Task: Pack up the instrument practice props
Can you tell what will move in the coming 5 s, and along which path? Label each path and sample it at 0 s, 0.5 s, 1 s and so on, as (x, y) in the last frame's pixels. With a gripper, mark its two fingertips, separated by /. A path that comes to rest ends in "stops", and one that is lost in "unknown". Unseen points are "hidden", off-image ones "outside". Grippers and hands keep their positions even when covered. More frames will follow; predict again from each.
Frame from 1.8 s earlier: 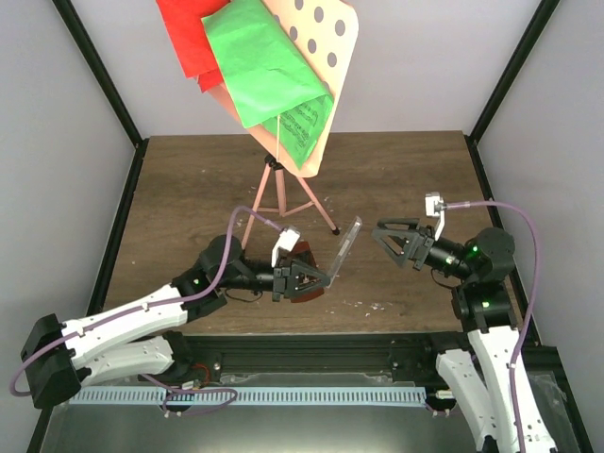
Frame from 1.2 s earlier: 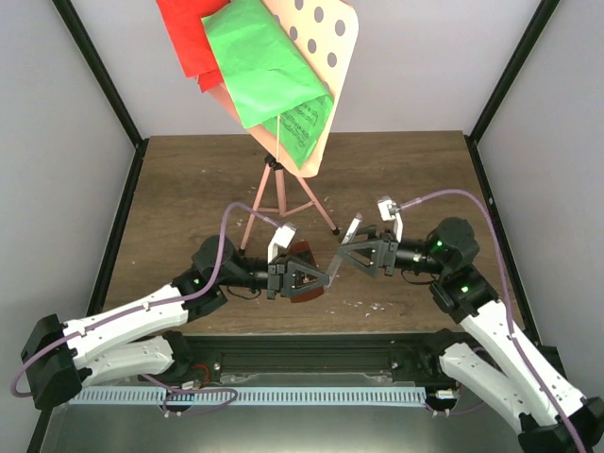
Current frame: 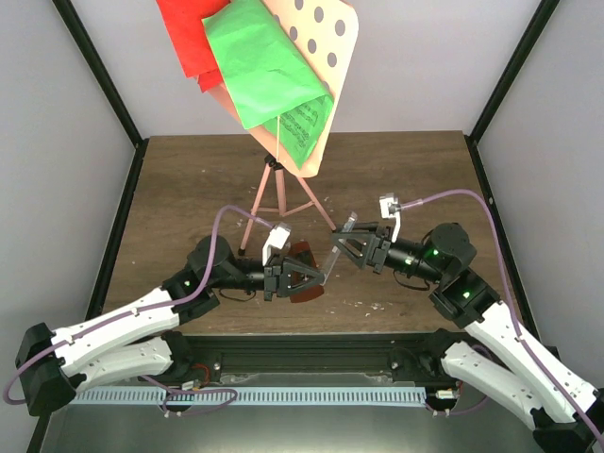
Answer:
clear plastic metronome cover: (340, 248) (347, 251) (347, 269) (353, 269) (352, 269) (337, 273) (333, 267) (330, 268) stops
robot's left gripper: (324, 277)/(324, 277) (291, 272)/(304, 281) (280, 293)/(298, 297) (289, 287)/(305, 291) (305, 283)/(320, 287) (228, 205)/(246, 206) (199, 222)/(224, 222) (198, 223)/(223, 223) (199, 224)/(224, 224) stops
robot's right gripper: (332, 236)/(337, 229) (343, 239)/(350, 232) (341, 259)/(352, 255) (354, 256)/(365, 252) (348, 260)/(362, 252) (327, 268)/(343, 255) (324, 262)/(342, 251) (322, 264)/(339, 251) (316, 266)/(333, 253) stops

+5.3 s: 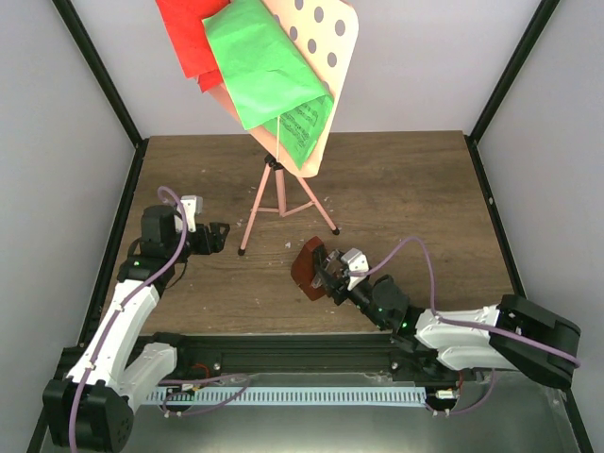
robot's left gripper: (204, 225)/(228, 226) (204, 226)/(228, 226) (205, 226)/(229, 226) (206, 226)/(229, 227) (207, 227)/(230, 227) (207, 227)/(231, 228) (211, 228)/(236, 229) (224, 234)/(248, 229) (289, 230)/(309, 241) (306, 243)/(326, 263) (304, 241)/(319, 254)
robot's right gripper: (316, 265)/(333, 252) (315, 266)/(331, 253) (312, 265)/(329, 252) (309, 264)/(327, 251) (305, 271)/(326, 255) (302, 272)/(331, 250) (327, 243)/(358, 225) (374, 207)/(402, 215) (380, 221)/(406, 232) (373, 231)/(396, 243) (375, 230)/(398, 241)

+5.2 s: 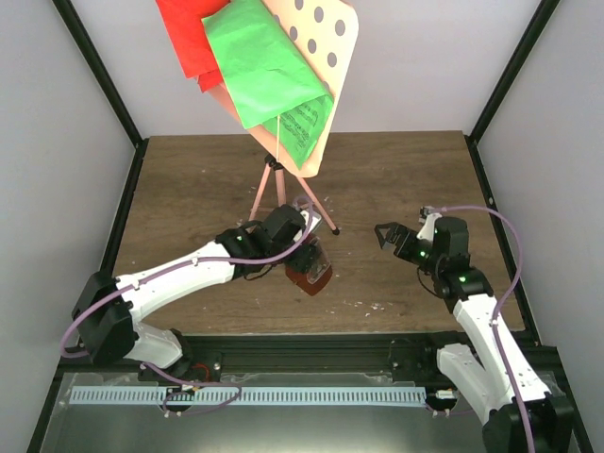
clear plastic metronome cover: (317, 261) (317, 261) (317, 261) (317, 262) (318, 262) (337, 260) (355, 258) (378, 237) (389, 212) (393, 207) (394, 207)
brown wooden metronome: (309, 264) (309, 264) (309, 264) (308, 264) (309, 265) (330, 263) (351, 261) (373, 240) (386, 216) (391, 210) (392, 210)
robot's left gripper: (300, 240)/(320, 254) (273, 222)/(299, 236) (210, 219)/(237, 219) (196, 218)/(225, 218) (192, 216)/(222, 216) (187, 214)/(219, 215) (189, 215)/(221, 216) (188, 216)/(220, 217) (189, 217)/(221, 218) (187, 217)/(219, 219) (228, 207)/(251, 208)
robot's right gripper: (377, 227)/(402, 238) (366, 211)/(388, 217) (315, 238)/(334, 223) (297, 244)/(317, 220) (287, 252)/(301, 235) (310, 254)/(328, 244) (348, 235)/(369, 236) (380, 210)/(400, 218) (391, 184)/(414, 193) (385, 181)/(418, 188) (386, 168)/(422, 172)

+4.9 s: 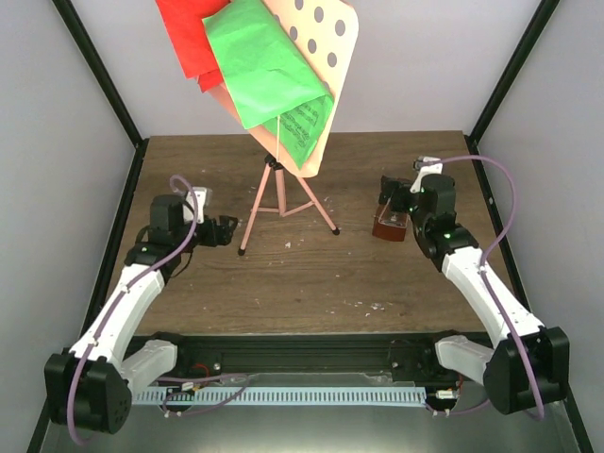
clear plastic metronome cover: (394, 207) (394, 207) (394, 207) (395, 209) (391, 220) (375, 249) (349, 286) (345, 288) (346, 287) (347, 286) (362, 270)
brown wooden metronome: (392, 210) (392, 210) (392, 210) (391, 213) (385, 224) (366, 253) (335, 292) (330, 295) (332, 294) (335, 292) (354, 274)
robot's left gripper: (209, 217)/(237, 219) (257, 176)/(271, 177) (273, 178)/(280, 181) (265, 177)/(275, 182) (245, 177)/(264, 187) (278, 226)/(295, 245) (289, 279)/(308, 305) (298, 286)/(315, 314) (307, 288)/(320, 312) (309, 291)/(316, 304) (300, 264)/(322, 292)
robot's right gripper: (384, 177)/(419, 181) (382, 173)/(417, 174) (377, 175)/(411, 175) (391, 180)/(424, 187) (388, 182)/(408, 184) (365, 215)/(384, 214) (331, 266)/(344, 257) (328, 267)/(340, 257) (328, 266)/(341, 256) (331, 264)/(344, 255) (340, 257)/(356, 249)

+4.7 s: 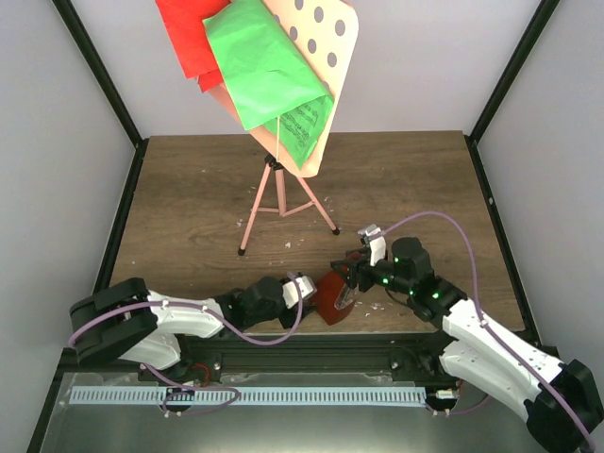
clear plastic metronome cover: (347, 286) (375, 256) (392, 228) (402, 199) (406, 187) stops
brown wooden metronome: (336, 292) (369, 259) (388, 230) (397, 202) (401, 191) stops
pink music stand: (286, 102) (286, 102) (286, 102) (286, 102) (286, 102) (285, 101) (274, 100) (279, 105) (292, 101) (297, 95) (297, 93)
red sheet music: (198, 42) (198, 42) (198, 42) (198, 42) (198, 42) (196, 41) (177, 45) (177, 61) (199, 69) (211, 68) (211, 67)
green sheet music: (270, 77) (270, 77) (270, 77) (270, 77) (270, 77) (273, 76) (266, 75) (293, 85) (332, 75) (343, 61) (343, 60)
robot's left gripper: (308, 289)/(318, 307) (275, 220)/(302, 243) (228, 186)/(251, 191) (245, 180)/(264, 185) (254, 175)/(269, 183) (273, 179)/(280, 182) (278, 181)/(279, 182) (284, 205)/(287, 206) (296, 196)/(299, 197) (295, 183)/(311, 182) (276, 188)/(303, 190)
robot's right gripper: (332, 264)/(345, 255) (354, 239)/(373, 234) (401, 187)/(421, 189) (395, 162)/(424, 162) (407, 139)/(443, 141) (396, 159)/(427, 160) (389, 167)/(417, 169) (383, 176)/(407, 180) (380, 189)/(403, 193) (378, 196)/(401, 201) (363, 208)/(384, 204)

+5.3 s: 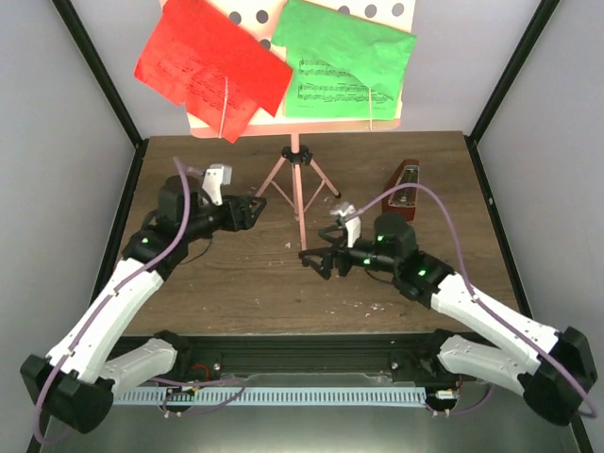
robot's left gripper: (242, 199)/(265, 200) (223, 221)/(243, 223) (220, 229)/(237, 232) (216, 230)/(232, 236) (206, 150)/(222, 154) (219, 85)/(231, 82) (214, 71)/(223, 68) (225, 68)/(228, 66) (223, 73)/(230, 70) (232, 80)/(234, 79) (239, 79)/(239, 79)
robot's right gripper: (300, 254)/(318, 233) (265, 241)/(287, 201) (251, 166)/(292, 120) (246, 108)/(291, 69) (254, 83)/(281, 58) (268, 71)/(268, 71) (267, 67)/(267, 67) (263, 72)/(263, 72) stops

